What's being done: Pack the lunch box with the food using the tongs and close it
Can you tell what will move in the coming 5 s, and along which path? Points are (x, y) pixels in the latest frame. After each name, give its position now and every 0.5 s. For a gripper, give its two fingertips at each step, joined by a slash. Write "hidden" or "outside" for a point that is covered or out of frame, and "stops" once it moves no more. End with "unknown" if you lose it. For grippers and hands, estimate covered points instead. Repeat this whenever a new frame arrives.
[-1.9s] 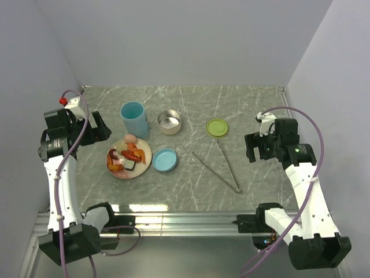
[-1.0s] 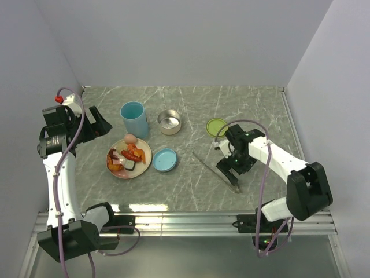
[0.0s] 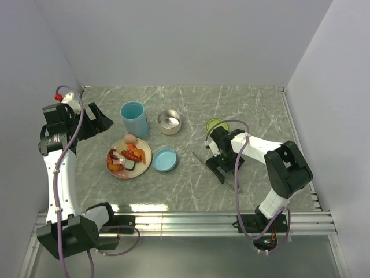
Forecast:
metal tongs: (221, 168) (220, 166) (219, 164) (216, 155) (213, 150) (211, 146) (183, 140) (162, 145) (153, 141) (149, 140) (148, 140)
robot's left gripper: (95, 129)/(112, 121) (95, 129)/(112, 121) (96, 128)/(113, 120) (97, 128)/(114, 120) (98, 125)/(115, 121) (102, 122)/(119, 120) (102, 116)/(117, 114) (95, 119)/(109, 114) stops
robot's right gripper: (222, 182)/(235, 171) (219, 178)/(232, 168) (215, 174)/(229, 164) (214, 168)/(224, 162) (212, 158)/(220, 151) (209, 154)/(216, 145) (184, 147)/(189, 139) (162, 154)/(165, 147) (154, 147)/(158, 140) (151, 146)/(155, 139) (149, 148)/(154, 140)

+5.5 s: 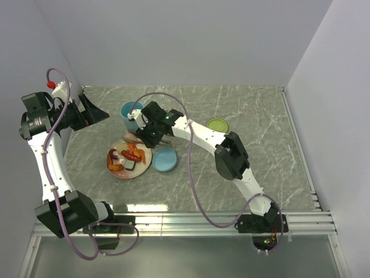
metal tongs: (147, 140) (158, 136) (168, 133) (190, 121) (186, 120) (181, 120) (151, 140) (144, 142) (142, 146) stops
brown egg: (130, 138) (138, 133) (146, 129) (169, 115) (167, 119) (165, 123) hidden hidden hidden hidden hidden
robot's right gripper: (147, 147)/(152, 140) (150, 147)/(154, 142) (152, 142)/(156, 136) (190, 127)/(194, 123) (184, 127)/(192, 121) (181, 127)/(186, 121) (153, 148)/(157, 140) (144, 149)/(149, 142) (143, 153)/(148, 146) (142, 156)/(147, 150) (144, 155)/(149, 149)

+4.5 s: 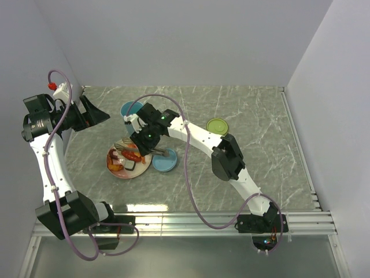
metal tongs: (142, 148) (144, 148) (144, 147) (142, 147) (139, 143) (139, 144) (139, 144) (138, 142) (135, 137) (166, 141) (196, 124)
pale round bun: (121, 147) (121, 147) (121, 146) (121, 145) (122, 144) (122, 144) (121, 144) (119, 142) (113, 136) (143, 142) (175, 120)
robot's right gripper: (142, 156)/(147, 150) (145, 155)/(149, 149) (146, 153)/(148, 151) (142, 153)/(145, 150) (140, 151)/(146, 142) (140, 153)/(147, 145) (139, 153)/(146, 145) (139, 152)/(143, 148) (135, 144)/(138, 140) (167, 157)/(169, 154) (195, 129)/(198, 127)

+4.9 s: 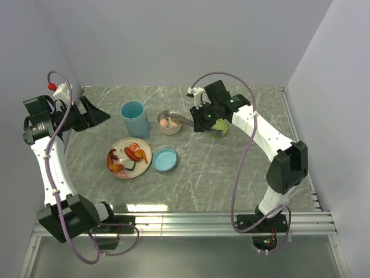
metal tongs: (196, 125) (195, 120) (187, 118) (186, 120) (184, 122) (183, 121) (181, 114) (184, 118) (185, 120) (184, 120) (182, 119)
pale round bun: (175, 121) (178, 115) (170, 114) (170, 116) (171, 118) (170, 118) (167, 108) (169, 112) (170, 115) (170, 117) (172, 120)
robot's right gripper: (194, 131)/(197, 128) (195, 125)/(198, 122) (186, 122)/(189, 119) (186, 124)/(189, 121) (186, 129)/(189, 125) (183, 127)/(188, 123) (180, 120)/(186, 114) (182, 120)/(186, 116) (186, 125)/(190, 121) (184, 127)/(189, 121) (181, 124)/(188, 117)

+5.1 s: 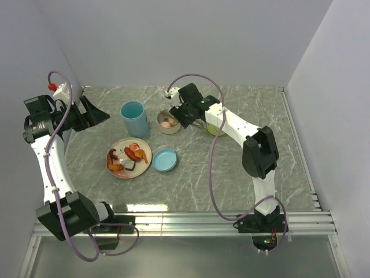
metal tongs: (182, 119) (181, 117) (166, 143) (153, 165) (152, 166) (151, 165) (149, 163) (150, 163) (157, 144) (181, 116) (180, 115)
black and white sushi roll: (129, 165) (129, 165) (129, 165) (129, 165) (129, 165) (129, 164) (130, 165) (133, 166) (136, 146) (162, 112) (164, 113)
robot's right gripper: (181, 124)/(188, 117) (180, 124)/(185, 118) (164, 154)/(166, 146) (158, 176)/(160, 168) (158, 174)/(161, 166) (156, 172)/(160, 164) (151, 170)/(155, 161) (153, 171)/(156, 164) (158, 150)/(161, 144) (180, 122)/(185, 117) (181, 122)/(186, 117)

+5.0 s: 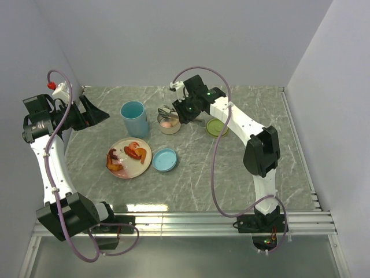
metal tongs: (180, 115) (179, 114) (169, 131) (159, 149) (153, 153) (148, 156) (144, 158) (144, 157) (144, 166) (140, 165) (138, 164)
robot's right gripper: (181, 122)/(186, 118) (179, 120)/(186, 114) (180, 138)/(185, 131) (160, 157)/(165, 151) (146, 154)/(151, 146) (148, 160)/(153, 153) (145, 165)/(149, 158) (146, 163)/(150, 156) (143, 171)/(145, 162) stops

